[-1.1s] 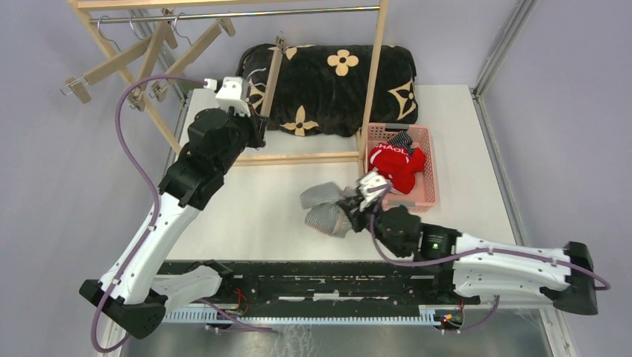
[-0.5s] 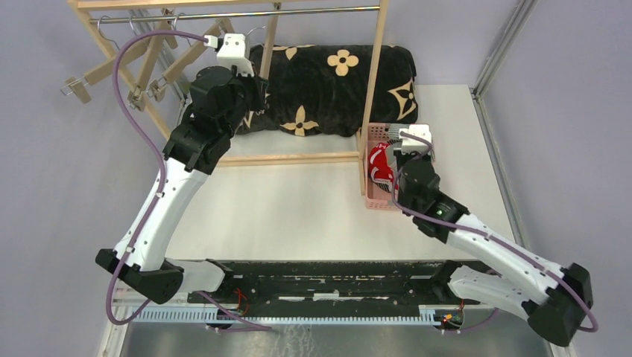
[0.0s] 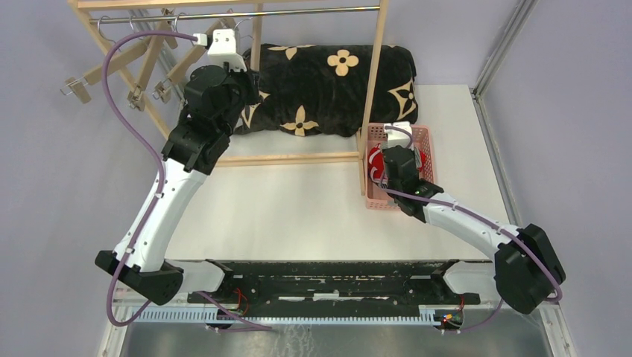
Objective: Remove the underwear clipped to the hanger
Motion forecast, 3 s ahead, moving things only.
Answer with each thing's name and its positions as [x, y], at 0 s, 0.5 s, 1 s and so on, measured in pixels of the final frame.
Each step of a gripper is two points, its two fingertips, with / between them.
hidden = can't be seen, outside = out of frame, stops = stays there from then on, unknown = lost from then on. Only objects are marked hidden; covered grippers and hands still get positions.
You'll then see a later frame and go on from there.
wooden clip hanger: [257, 42] [245, 42] [248, 41] [246, 42] [243, 46] [238, 53] [245, 52]
robot's left gripper: [255, 72]/[255, 72] [247, 66]/[247, 66] [250, 59]/[250, 59] [235, 71]/[265, 66] [218, 76]/[254, 71] [192, 101]/[228, 94] [167, 140]/[201, 131]
robot's right gripper: [404, 151]/[404, 151] [394, 154]/[394, 154] [390, 156]/[390, 156] [394, 158]/[394, 158] [387, 150]/[409, 148] [415, 132]/[448, 135] [440, 140]/[475, 149]

